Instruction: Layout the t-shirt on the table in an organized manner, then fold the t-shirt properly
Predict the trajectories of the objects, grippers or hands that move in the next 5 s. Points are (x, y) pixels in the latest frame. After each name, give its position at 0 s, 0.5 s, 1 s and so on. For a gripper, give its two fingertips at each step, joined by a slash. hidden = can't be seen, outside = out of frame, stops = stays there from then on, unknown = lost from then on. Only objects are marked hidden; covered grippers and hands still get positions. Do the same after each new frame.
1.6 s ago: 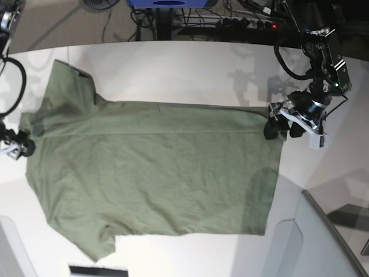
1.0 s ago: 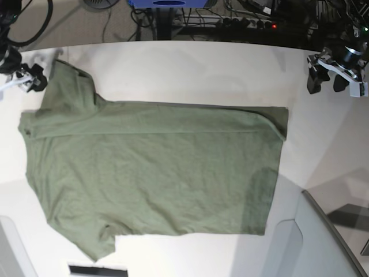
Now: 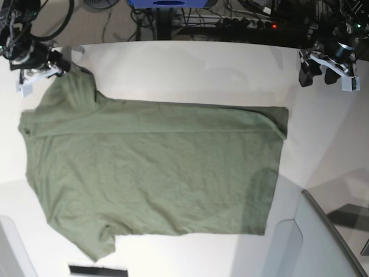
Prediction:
green t-shirt: (144, 166) (145, 168) (147, 170) stops
robot's left gripper: (326, 82)/(304, 85) (325, 82)/(303, 85) (325, 82)/(303, 85) (325, 83)/(303, 85) (312, 84)/(289, 83) (285, 90)/(284, 90) (283, 114)/(283, 114) (286, 108)/(286, 108) (287, 105)/(287, 105) (283, 107)/(283, 107) (260, 126)/(260, 126)
robot's right gripper: (67, 77)/(67, 77) (59, 133)/(58, 132) (64, 180)/(63, 180) (85, 188)/(81, 186) (44, 187)/(28, 173) (82, 131)/(82, 131) (108, 134)/(107, 134) (122, 138)/(121, 138) (124, 165)/(123, 164) (115, 193)/(114, 193) (117, 158)/(117, 158)

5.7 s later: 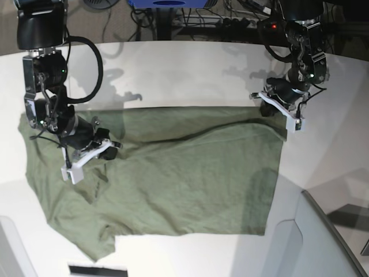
green t-shirt: (148, 172) (148, 172) (148, 172) (148, 172) (148, 172) (147, 172) (147, 172) (146, 158) (152, 131) (153, 126) (154, 125)
robot's left gripper: (265, 115)/(264, 115) (255, 133)/(255, 133) (264, 148)/(264, 148) (317, 101)/(306, 105) (299, 102)/(284, 110) (290, 119)/(276, 128) (265, 125)/(264, 125) (274, 112)/(273, 112) (284, 85)/(282, 85) (283, 85)/(282, 85) (308, 83)/(285, 84)
robot's right gripper: (117, 158)/(117, 158) (111, 156)/(111, 156) (81, 153)/(81, 153) (26, 121)/(20, 96) (29, 136)/(28, 113) (36, 142)/(33, 119) (37, 124)/(37, 123) (27, 114)/(27, 114) (34, 82)/(34, 82) (34, 77)/(34, 77) (34, 83)/(27, 68)

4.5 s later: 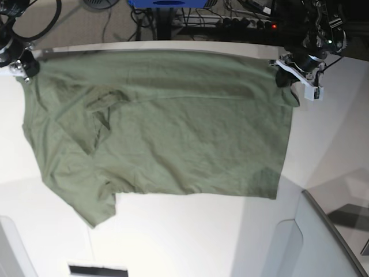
robot's left gripper: (283, 85)/(282, 85) (308, 83)/(285, 84) (323, 125)/(299, 125) (317, 114)/(294, 113) (326, 113)/(303, 114) stops
robot's right gripper: (34, 77)/(34, 77) (34, 83)/(27, 68) (23, 165)/(10, 154) (43, 164)/(28, 155) (44, 166)/(31, 158) (40, 165)/(39, 164) (44, 167)/(44, 167) (52, 143)/(51, 143) (52, 169)/(37, 156) (57, 163)/(40, 152) (62, 161)/(54, 156)

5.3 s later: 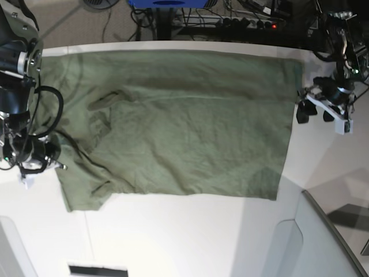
green t-shirt: (159, 122) (159, 122) (159, 121) (160, 118) (161, 115) (162, 112) (162, 112) (162, 112) (162, 112) (162, 115) (162, 121)
robot's left gripper: (324, 121)/(302, 123) (294, 154)/(273, 158) (274, 151)/(267, 152) (273, 153)/(272, 153) (287, 121)/(286, 121) (301, 118)/(286, 116) (317, 149)/(297, 154) (303, 154)/(284, 160) (289, 158)/(275, 162) (285, 162)/(284, 162) (287, 190)/(286, 190)
robot's right gripper: (58, 159)/(57, 159) (58, 159)/(57, 159) (56, 159)/(56, 159) (57, 160)/(56, 159) (57, 160)/(56, 159) (57, 160)/(57, 159) (57, 160)/(56, 159) (56, 159)/(56, 159) (56, 159)/(56, 159) (61, 172)/(60, 171) (57, 187)/(56, 187)

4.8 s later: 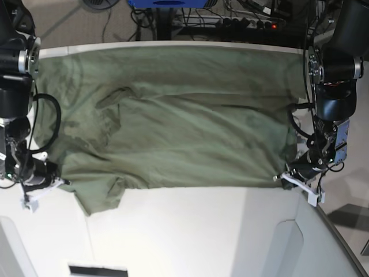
green t-shirt: (162, 119) (163, 123) (160, 119) (157, 114) (156, 109) (156, 109) (156, 109) (156, 109) (156, 111) (156, 113) (156, 110)
robot's left gripper: (287, 185)/(287, 185) (291, 191)/(290, 191) (287, 173)/(286, 173) (285, 156)/(284, 155) (281, 135)/(280, 135) (281, 135)/(280, 135) (281, 135)/(280, 134) (281, 135)/(280, 135) (283, 149)/(282, 149) (285, 170)/(285, 169) (287, 142)/(286, 142)
robot's right gripper: (60, 182)/(59, 182) (51, 197)/(50, 197) (52, 183)/(51, 183) (54, 170)/(53, 170) (58, 146)/(49, 143) (68, 174)/(54, 170) (68, 160)/(58, 158) (61, 162)/(61, 162) (59, 196)/(59, 196) (58, 204)/(58, 204) (62, 166)/(62, 166)

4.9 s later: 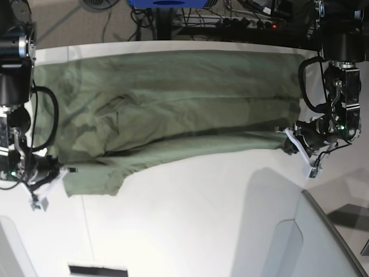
green t-shirt: (156, 111) (156, 104) (156, 101) (157, 100) (158, 99) stops
robot's left gripper: (288, 148)/(287, 147) (287, 122)/(286, 122) (284, 119)/(283, 118) (284, 113)/(283, 113) (287, 113)/(286, 112) (300, 123)/(280, 114) (342, 114)/(315, 110) (361, 98)/(336, 97) stops
robot's right gripper: (62, 174)/(62, 174) (66, 144)/(66, 144) (52, 142)/(52, 142) (54, 132)/(54, 132) (55, 122)/(55, 122) (49, 143)/(31, 140) (75, 171)/(57, 170) (78, 163)/(61, 162) (69, 162)/(69, 162) (78, 163)/(62, 162) (77, 164)/(63, 163)

